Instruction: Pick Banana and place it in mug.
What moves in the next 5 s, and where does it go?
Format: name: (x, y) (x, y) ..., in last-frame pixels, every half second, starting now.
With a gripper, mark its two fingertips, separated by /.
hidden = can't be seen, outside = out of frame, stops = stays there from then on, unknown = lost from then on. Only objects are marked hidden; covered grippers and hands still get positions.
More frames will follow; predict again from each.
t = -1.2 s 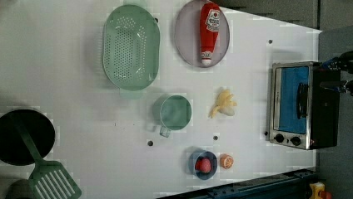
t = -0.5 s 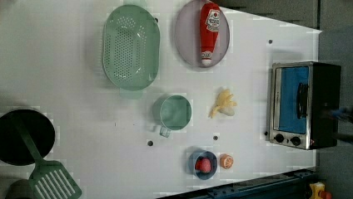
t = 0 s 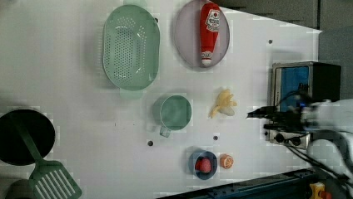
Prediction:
peeled yellow toy banana: (224, 103) (224, 103) (224, 104) (222, 106) (247, 106) (279, 105) (298, 106) (256, 120) (225, 117) (195, 115) (172, 113)
robot gripper: (247, 115)/(264, 126) (235, 108)/(251, 115) (225, 105)/(238, 109) (221, 106)/(228, 108) (244, 106)/(250, 108) (276, 105)/(282, 107) (296, 107)/(302, 109) (254, 120)/(261, 123) (226, 117)/(236, 123) (197, 115)/(211, 123) (179, 109)/(196, 121)

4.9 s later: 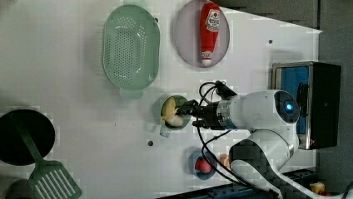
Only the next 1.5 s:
robot gripper: (175, 113)/(192, 124) (189, 98)/(208, 113) (252, 90)/(269, 113) (312, 90)/(324, 117)

